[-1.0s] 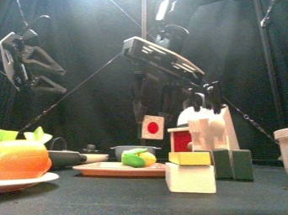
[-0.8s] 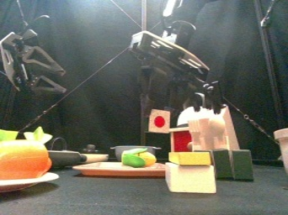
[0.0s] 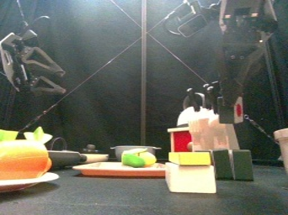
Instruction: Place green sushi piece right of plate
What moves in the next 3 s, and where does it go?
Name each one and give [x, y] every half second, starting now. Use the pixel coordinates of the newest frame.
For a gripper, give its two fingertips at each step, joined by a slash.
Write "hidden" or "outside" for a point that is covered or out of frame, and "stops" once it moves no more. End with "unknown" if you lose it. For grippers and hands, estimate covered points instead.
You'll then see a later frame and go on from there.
green sushi roll piece with red center: [230, 110] [254, 129] [263, 137] [266, 143] [266, 150] [266, 158] [272, 165]
right gripper: [229, 107]/[233, 108] [256, 125]/[253, 125] [267, 134]/[261, 134] [270, 140]/[264, 139] [270, 146]/[263, 145] [268, 156]/[263, 154] [267, 155]/[266, 154]

